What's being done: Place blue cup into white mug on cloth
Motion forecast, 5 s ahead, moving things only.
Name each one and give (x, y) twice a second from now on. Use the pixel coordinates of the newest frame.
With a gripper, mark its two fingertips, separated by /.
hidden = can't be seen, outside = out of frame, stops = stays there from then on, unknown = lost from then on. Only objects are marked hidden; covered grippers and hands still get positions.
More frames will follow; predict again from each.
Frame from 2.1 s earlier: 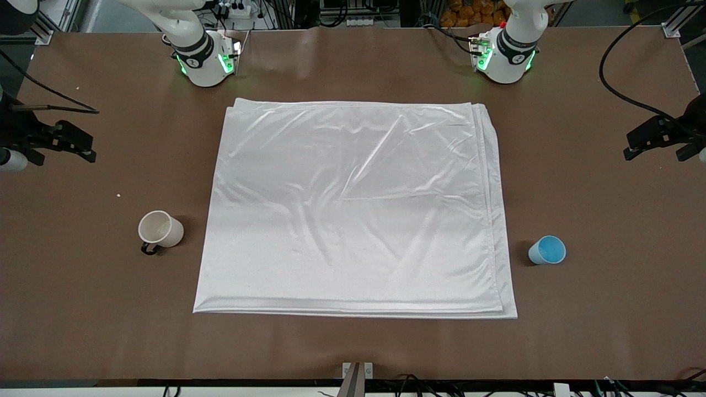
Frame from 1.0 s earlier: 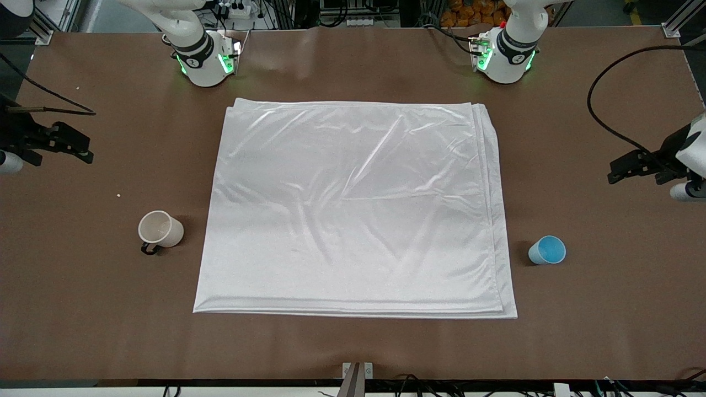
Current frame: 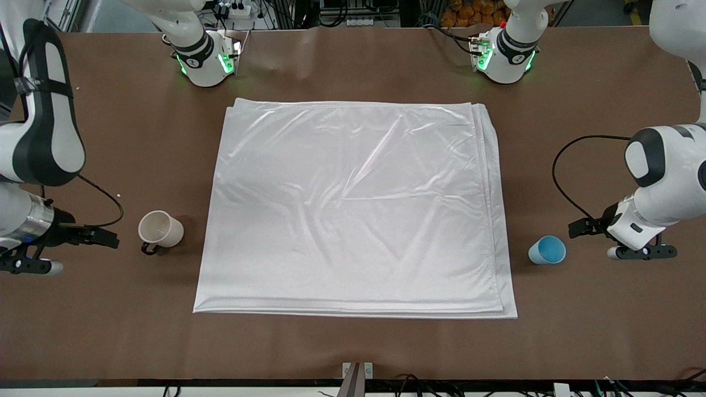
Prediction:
white mug with black handle: (161, 230) (161, 230) (161, 230) (161, 230) (161, 230) (175, 232) (222, 233) (280, 223) (320, 213) (340, 211) (343, 211)
blue cup: (547, 250) (547, 250) (547, 250) (547, 249) (547, 250) (544, 252) (535, 249) (521, 239) (500, 230) (456, 218) (427, 207)
left gripper: (117, 246)/(116, 236) (135, 262)/(136, 254) (144, 265)/(147, 256) (148, 260)/(152, 251) (148, 256)/(151, 248) (163, 258)/(165, 251) (211, 259)/(210, 251) (267, 247)/(264, 240) (306, 234)/(302, 227) (327, 229)/(322, 223) (325, 236)/(318, 228)
right gripper: (570, 236)/(569, 226) (558, 244)/(557, 235) (548, 249)/(547, 240) (550, 250)/(548, 243) (550, 250)/(548, 245) (546, 252)/(545, 246) (537, 248)/(536, 242) (522, 237)/(522, 231) (499, 227)/(499, 221) (454, 214)/(455, 209) (423, 204)/(424, 198)

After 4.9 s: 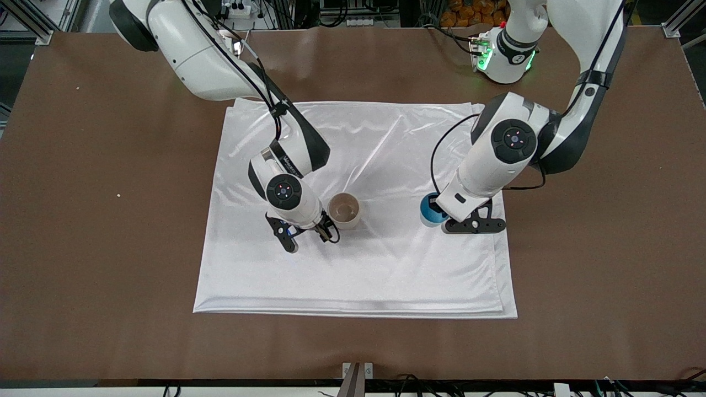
blue cup: (434, 210) (400, 195) (365, 185) (350, 192) (343, 200) (343, 205) stops
left gripper: (330, 232)/(323, 224) (303, 253)/(298, 245) (236, 269)/(236, 260) (180, 268)/(182, 260) (154, 247)/(156, 239) (154, 207)/(156, 197) (131, 165)/(133, 153) (115, 142)/(115, 127) (99, 140)/(99, 123) (86, 147)/(86, 129) (90, 147)/(90, 129)
right gripper: (430, 206)/(431, 201) (396, 193)/(397, 187) (360, 185)/(361, 180) (344, 192)/(345, 187) (336, 199)/(338, 194) (335, 204)/(337, 199) (332, 208)/(336, 199) (364, 198)/(357, 187) (441, 182)/(431, 169) (517, 170)/(512, 152) (552, 169)/(548, 151)

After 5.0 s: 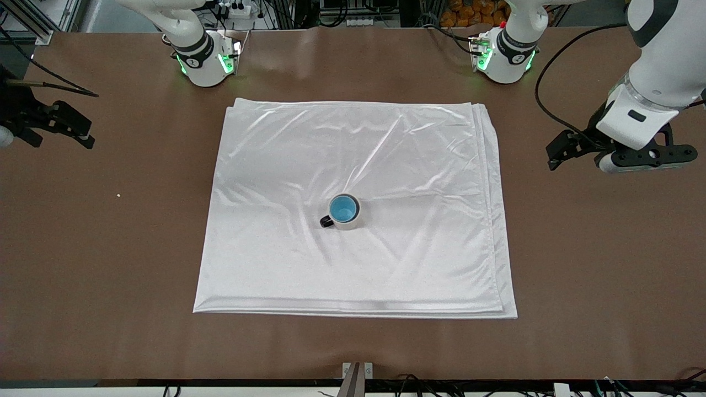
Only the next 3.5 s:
right gripper: (552, 169)/(548, 151) (567, 170)/(564, 152) (576, 164)/(571, 147) (582, 146)/(579, 127) (591, 145)/(589, 126) stops

